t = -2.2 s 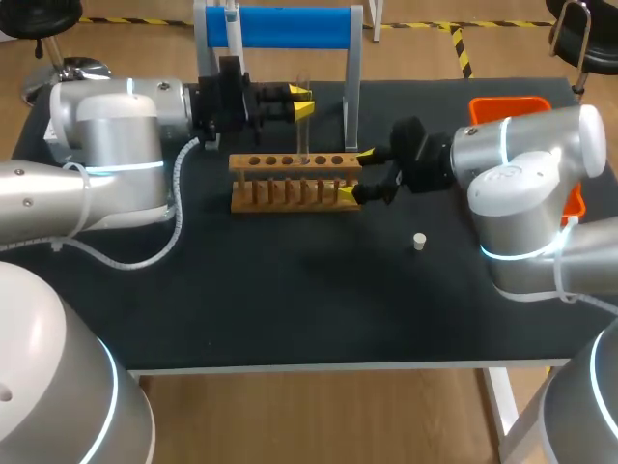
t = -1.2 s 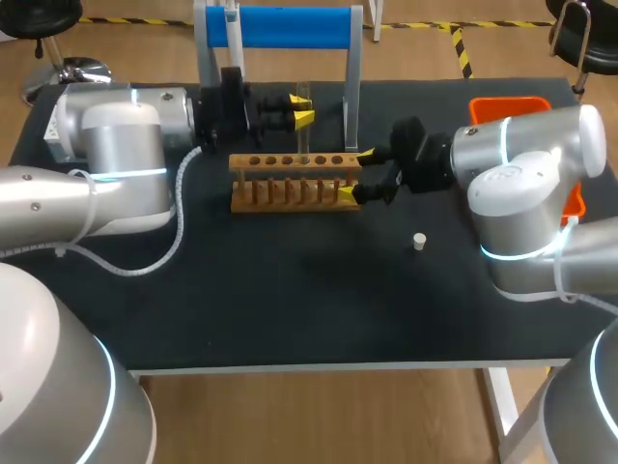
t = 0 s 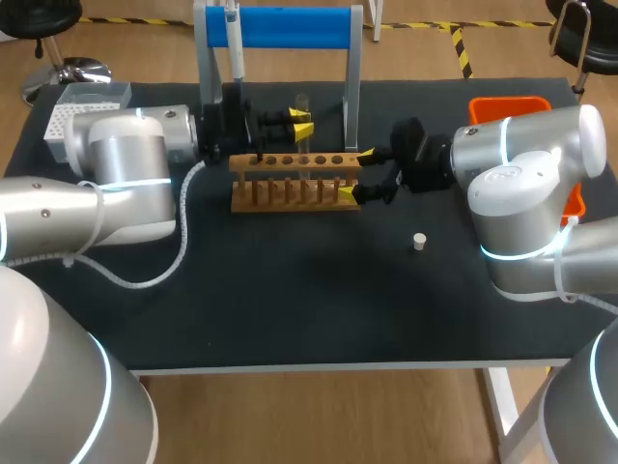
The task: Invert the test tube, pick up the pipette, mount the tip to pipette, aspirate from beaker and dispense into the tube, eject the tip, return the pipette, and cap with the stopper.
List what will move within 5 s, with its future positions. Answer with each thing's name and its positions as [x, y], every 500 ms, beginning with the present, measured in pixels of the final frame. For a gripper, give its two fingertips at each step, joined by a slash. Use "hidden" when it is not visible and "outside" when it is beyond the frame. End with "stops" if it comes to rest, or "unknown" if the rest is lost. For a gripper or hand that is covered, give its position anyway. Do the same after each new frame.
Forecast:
robot's left gripper: [311, 118]/[313, 125] [310, 122]/[312, 129] [310, 125]/[312, 132] [301, 103]/[309, 133] [251, 89]/[260, 120] [229, 92]/[242, 124] stops
robot's right gripper: [338, 192]/[354, 163] [338, 192]/[354, 163] [338, 192]/[354, 163] [338, 192]/[354, 163] [338, 192]/[354, 163] [338, 192]/[354, 163] [338, 192]/[354, 163] [362, 205]/[370, 173] [411, 221]/[409, 185] stops

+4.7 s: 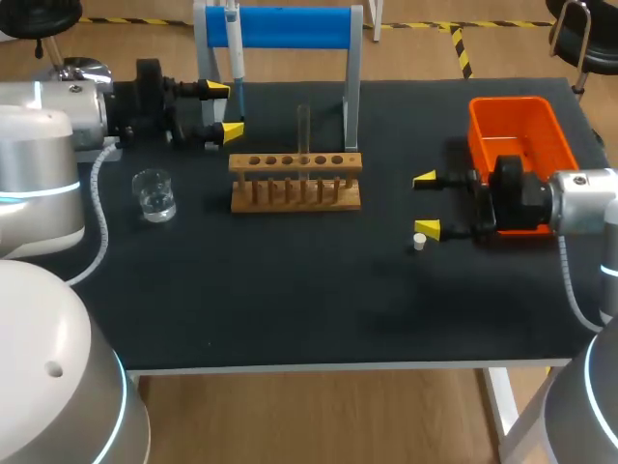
robot's left gripper: [230, 92]/[242, 124] [192, 90]/[211, 117] [99, 102]/[130, 120] [65, 120]/[107, 129] [62, 120]/[109, 126] [63, 121]/[110, 126] [62, 117]/[107, 122] stops

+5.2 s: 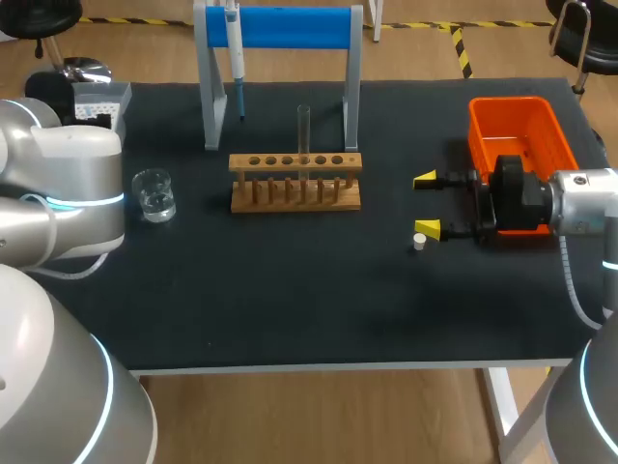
robot's left gripper: [60, 114]/[103, 117] [59, 106]/[101, 110] [61, 104]/[97, 107] [66, 104]/[97, 107] [72, 104]/[92, 106] [75, 104]/[94, 106] [79, 104]/[93, 105] [80, 105]/[93, 106] [86, 105]/[89, 106] [84, 102]/[87, 102] [79, 89]/[82, 89]

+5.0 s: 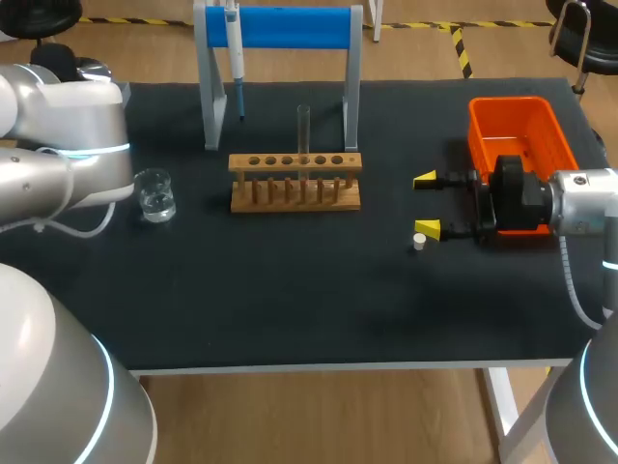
translucent blue pipette tip: hidden hidden hidden [102, 79] [135, 82] [166, 90] [171, 94] [220, 105] [267, 117] [276, 119] [286, 121]
robot's left gripper: [79, 89]/[82, 89] [77, 73]/[80, 73] [113, 58]/[116, 60] [99, 64]/[102, 65] [132, 60]/[135, 62] [180, 79]/[181, 81] [174, 76]/[176, 79] [229, 95]/[229, 98] [276, 100]/[277, 103] [302, 108]/[302, 111] [303, 105]/[304, 108]

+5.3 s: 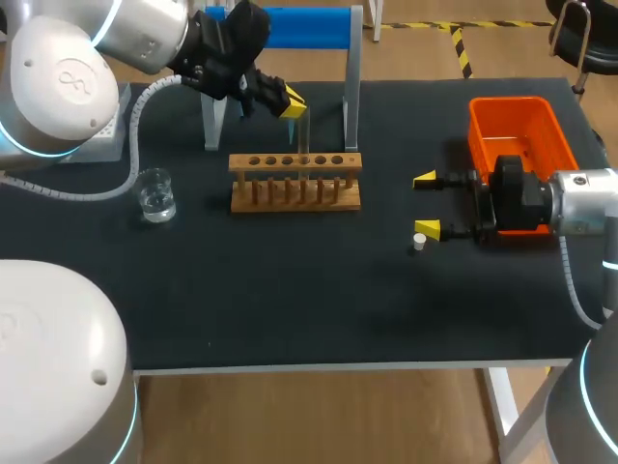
translucent blue pipette tip: [292, 123] [292, 123] [292, 123] [292, 123] [292, 123] [292, 123] [292, 123] [292, 123] [299, 130] [307, 137] [383, 170]
robot's left gripper: [303, 106]/[304, 108] [302, 105]/[303, 108] [303, 105]/[304, 108] [303, 106]/[304, 109] [303, 106]/[304, 108] [303, 106]/[304, 108] [303, 106]/[304, 108] [303, 106]/[304, 108] [303, 106]/[304, 109] [299, 95]/[307, 120] [297, 89]/[309, 126]
robot's right gripper: [411, 224]/[409, 186] [406, 215]/[404, 177] [385, 178]/[380, 140] [344, 153]/[341, 116] [314, 141]/[312, 117] [300, 141]/[298, 122] [283, 138]/[282, 122] [273, 133]/[272, 121] [273, 128]/[273, 125] [288, 139]/[288, 136] [363, 175]/[363, 172]

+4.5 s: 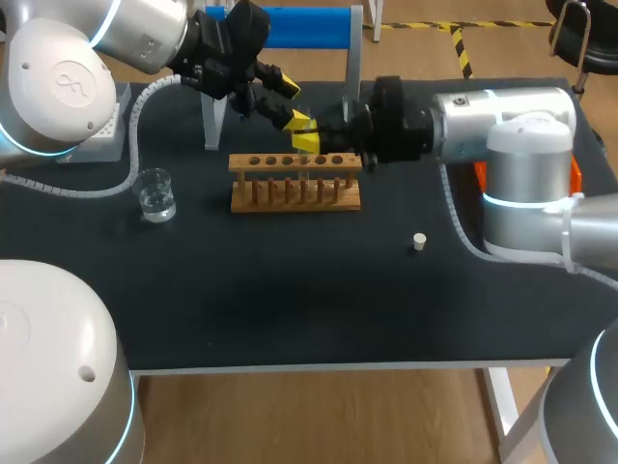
translucent blue pipette tip: [307, 137] [383, 170] [421, 188] stops
robot's left gripper: [299, 95]/[307, 120] [297, 89]/[309, 126] [297, 89]/[309, 126] [297, 89]/[309, 126] [297, 89]/[309, 126] [270, 88]/[288, 121] [204, 75]/[238, 94] [194, 64]/[235, 77] [196, 67]/[240, 80] [188, 56]/[232, 68] [194, 46]/[239, 55]
robot's right gripper: [288, 139]/[288, 136] [363, 175]/[363, 172] [401, 193]/[400, 191] stops

